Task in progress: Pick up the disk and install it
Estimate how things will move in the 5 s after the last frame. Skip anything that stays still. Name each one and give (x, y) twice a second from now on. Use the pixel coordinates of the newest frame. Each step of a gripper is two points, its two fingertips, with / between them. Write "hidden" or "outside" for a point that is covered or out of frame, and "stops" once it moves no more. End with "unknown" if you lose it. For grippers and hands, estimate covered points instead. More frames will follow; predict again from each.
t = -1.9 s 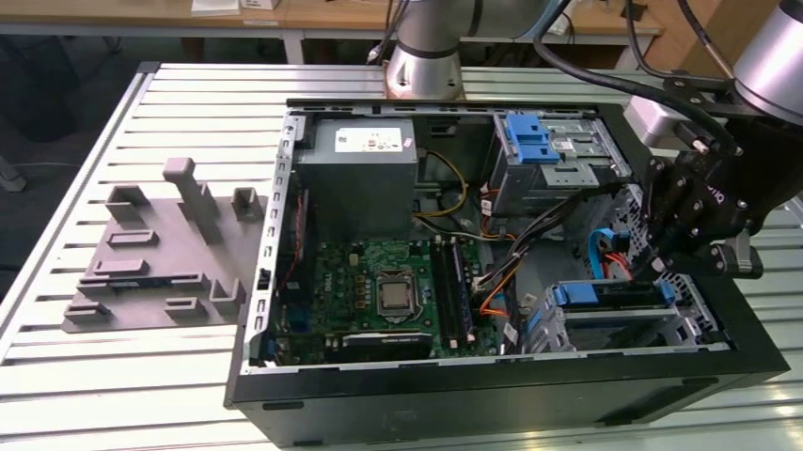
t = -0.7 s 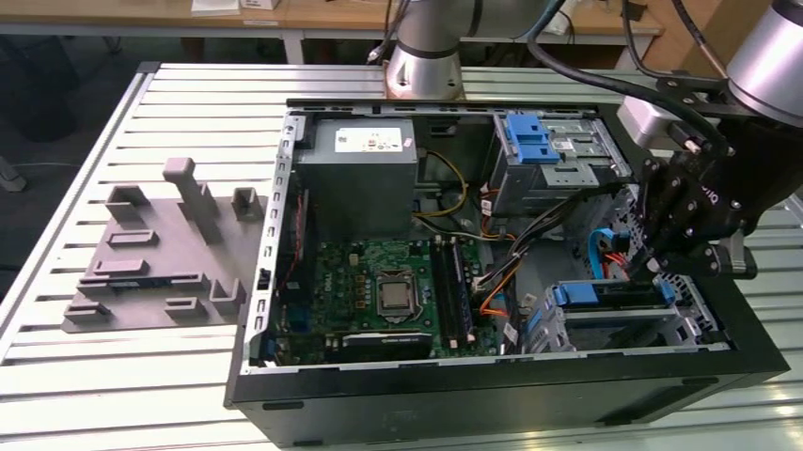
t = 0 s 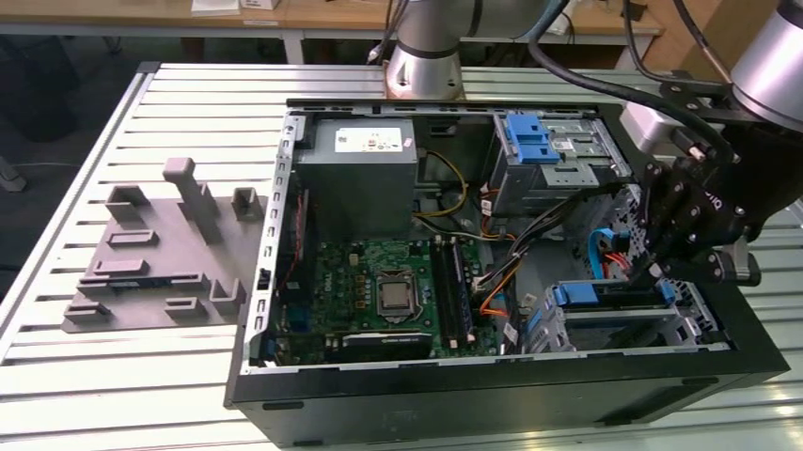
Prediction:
gripper: (641, 279)/(641, 279) (638, 278)/(638, 279) (636, 276)/(636, 276) (635, 272)/(635, 272) (629, 270)/(629, 270) (622, 268)/(623, 269) (626, 263)/(626, 263) (628, 257)/(629, 257) (626, 251)/(627, 251) (626, 247)/(626, 247) (625, 241)/(626, 242)

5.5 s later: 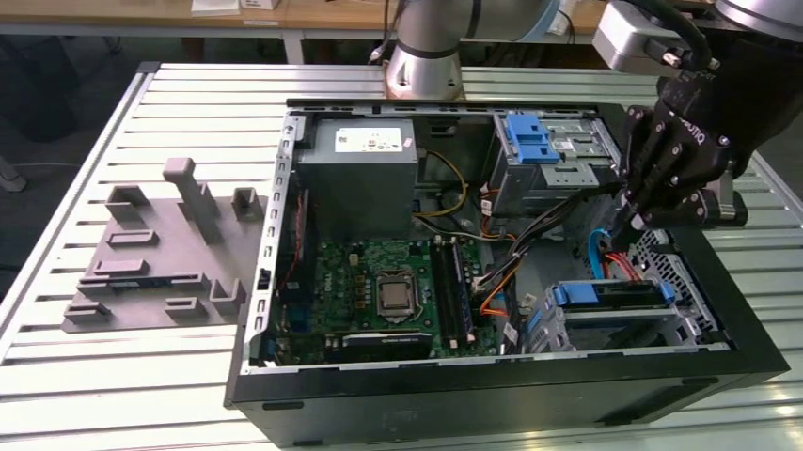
gripper: (622, 235)/(623, 236) (621, 231)/(621, 233) (618, 227)/(622, 234) (615, 227)/(622, 240) (613, 230)/(620, 243) (612, 234)/(618, 246) (613, 239)/(615, 244) (610, 236)/(612, 241) (609, 241)/(612, 246) (608, 248)/(610, 253) (608, 248)/(610, 253)

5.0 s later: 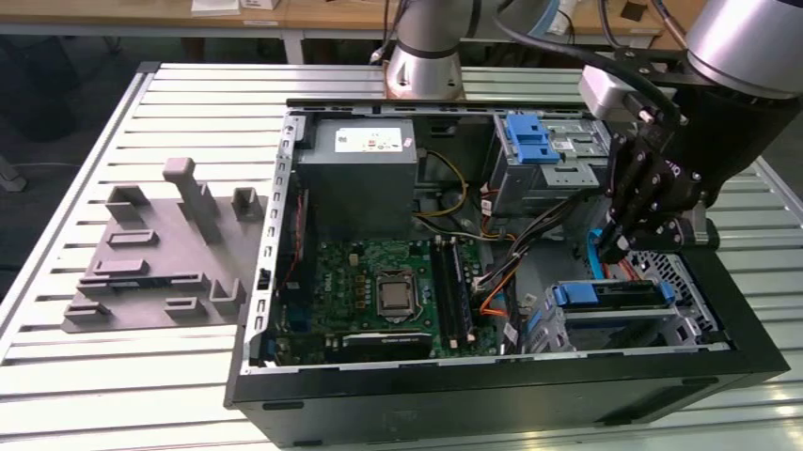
gripper: (608, 248)/(610, 253) (609, 257)/(611, 262) (609, 263)/(612, 268) (607, 260)/(610, 265) (607, 262)/(609, 268) (608, 267)/(610, 272) (608, 268)/(611, 273) (609, 271)/(611, 276) stops

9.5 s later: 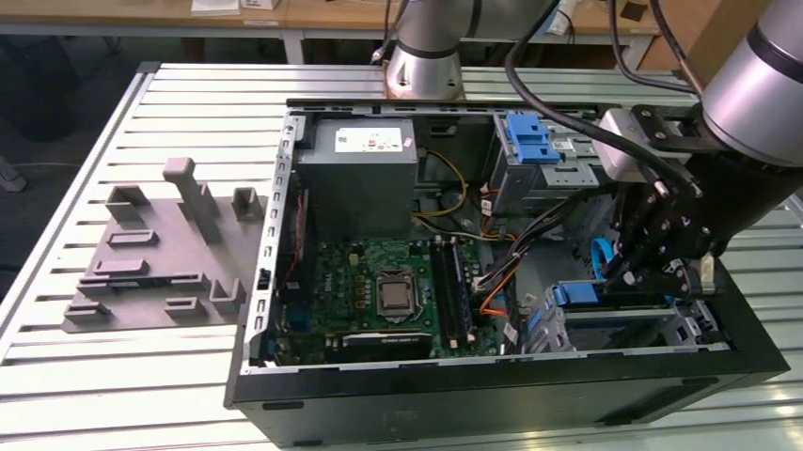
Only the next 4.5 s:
gripper: (614, 278)/(616, 283) (614, 278)/(616, 284) (614, 278)/(616, 284) (614, 278)/(616, 285) (613, 275)/(618, 287) (613, 275)/(618, 287) (612, 271)/(620, 290) (614, 268)/(622, 288) (617, 264)/(625, 284) (619, 262)/(627, 281)

